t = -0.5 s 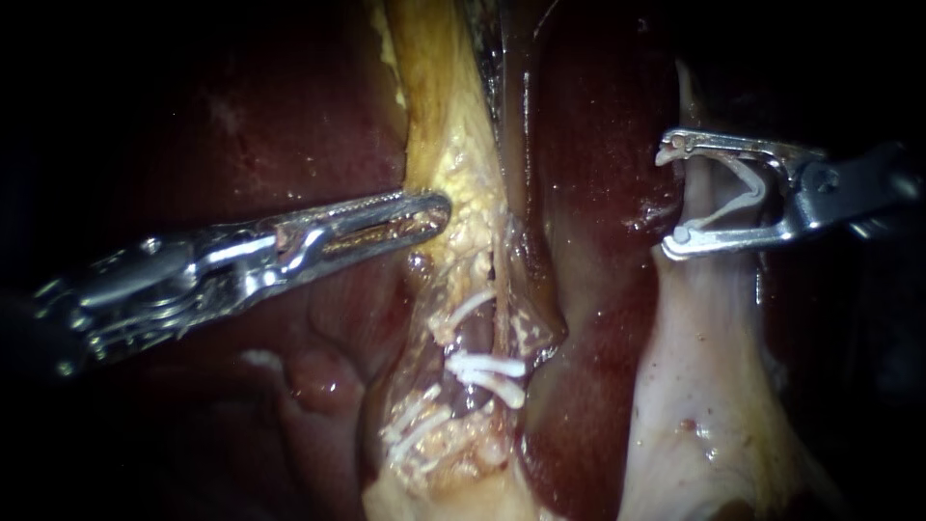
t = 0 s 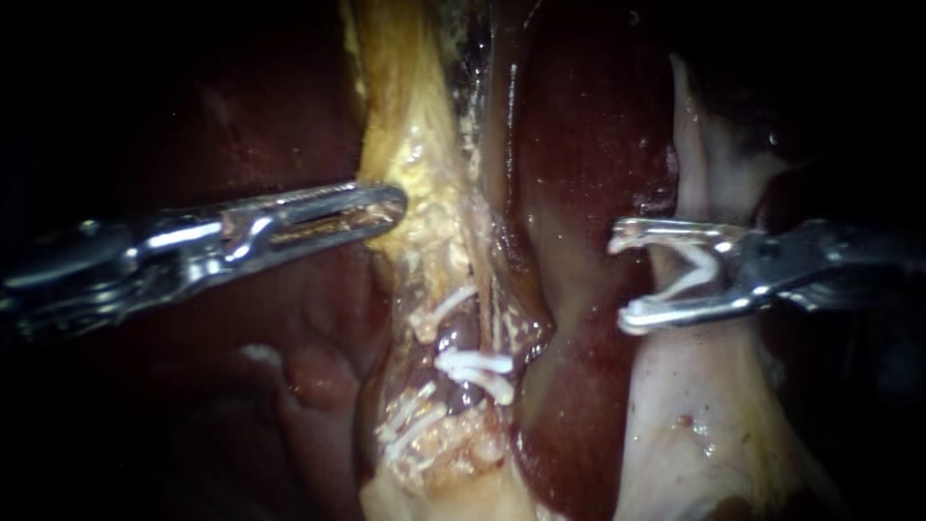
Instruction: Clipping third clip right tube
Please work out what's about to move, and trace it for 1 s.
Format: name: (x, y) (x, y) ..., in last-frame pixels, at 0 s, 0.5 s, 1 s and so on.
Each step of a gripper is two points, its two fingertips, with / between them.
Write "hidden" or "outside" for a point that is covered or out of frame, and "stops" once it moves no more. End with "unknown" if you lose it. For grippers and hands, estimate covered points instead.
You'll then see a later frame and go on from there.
white surgical clip: (671, 271) (527, 339) (476, 324)
yellow gallbladder with tubes: (420, 179) (389, 175) (380, 174)
left gripper: (404, 195)/(405, 210) (356, 194)/(356, 208) (346, 194)/(346, 208)
right gripper: (615, 230)/(622, 320) (485, 308)/(489, 381) (441, 294)/(434, 357)

